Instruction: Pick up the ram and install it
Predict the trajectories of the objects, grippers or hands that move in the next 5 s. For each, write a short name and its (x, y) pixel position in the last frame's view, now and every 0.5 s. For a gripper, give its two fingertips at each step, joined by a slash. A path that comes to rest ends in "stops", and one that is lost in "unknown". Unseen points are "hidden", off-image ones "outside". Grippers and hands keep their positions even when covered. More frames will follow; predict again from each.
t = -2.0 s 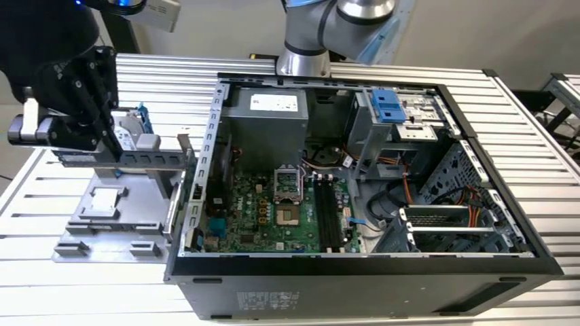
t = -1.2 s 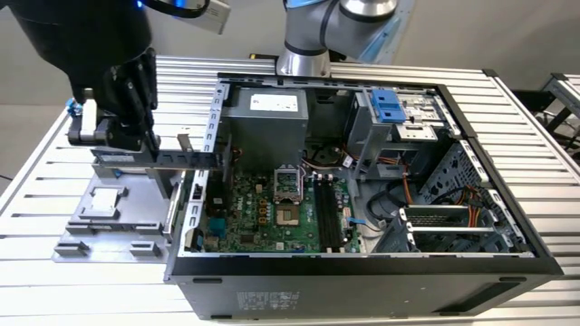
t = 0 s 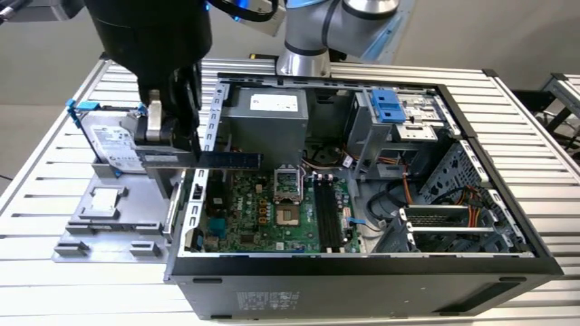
RAM stick: (200, 160) (215, 161) (229, 161) (241, 161) (252, 161) (269, 161) (286, 161) (304, 161) (321, 161) (337, 161) (354, 160)
gripper: (194, 156)/(194, 156) (207, 156)/(207, 156) (221, 157)/(221, 157) (235, 158)/(235, 158) (250, 158)/(250, 158) (264, 158)/(264, 158) (280, 158)/(280, 158) (297, 159)/(297, 159) (315, 159)/(315, 159) (332, 159)/(332, 159) (349, 159)/(349, 159)

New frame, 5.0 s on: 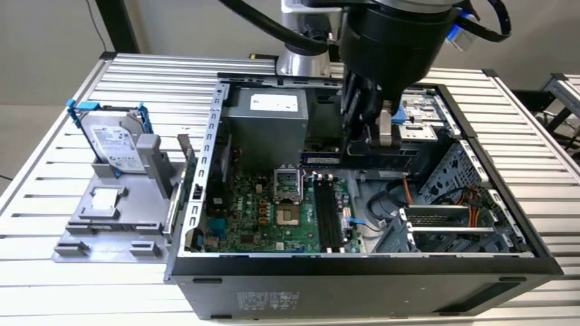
RAM stick: (354, 160) (368, 161) (382, 161) (385, 160) (385, 158) (384, 156) (383, 151) (380, 144) (378, 137) (375, 131) (373, 126)
gripper: (349, 159)/(349, 159) (363, 159)/(363, 159) (374, 159)/(374, 159) (376, 159)/(376, 159) (376, 159)/(376, 159) (375, 155)/(375, 155) (373, 149)/(373, 149) (371, 142)/(371, 142) (369, 135)/(369, 135) (367, 129)/(367, 129) (365, 123)/(365, 123)

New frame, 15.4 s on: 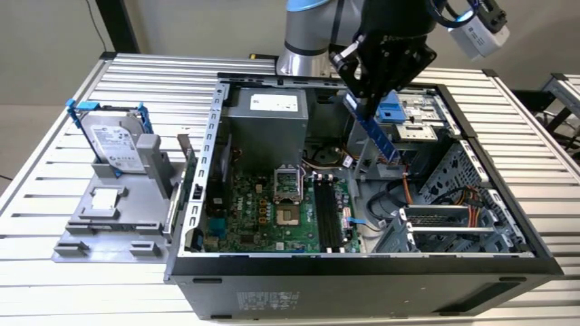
RAM stick: (370, 126) (368, 127) (368, 127) (367, 127) (367, 129) (367, 132) (366, 137) (365, 141) (364, 144) (363, 149) (361, 154)
gripper: (364, 116)/(364, 116) (364, 116)/(364, 116) (364, 116)/(364, 116) (364, 116)/(364, 116) (364, 118)/(364, 118) (366, 121)/(366, 121) (365, 126)/(365, 126) (363, 130)/(363, 130) (362, 133)/(362, 133) (361, 137)/(361, 137) (359, 142)/(359, 142)

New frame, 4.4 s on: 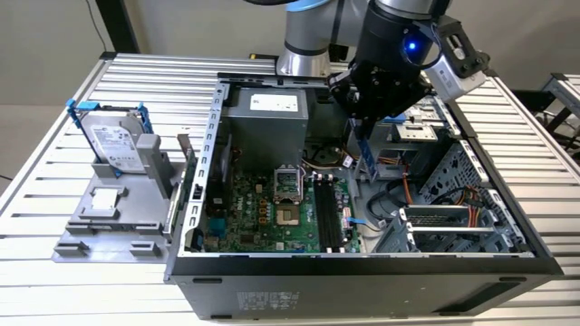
RAM stick: (363, 148) (361, 153) (360, 158) (358, 163) (356, 168) (354, 172) (353, 176) (353, 180) (352, 183) (351, 186) (350, 188)
gripper: (361, 136)/(361, 136) (359, 141)/(359, 141) (358, 146)/(358, 146) (356, 150)/(356, 150) (355, 154)/(355, 154) (353, 158)/(353, 158) (352, 162)/(352, 162) (351, 166)/(351, 166) (350, 170)/(350, 170) (349, 174)/(349, 174) (348, 175)/(348, 175)

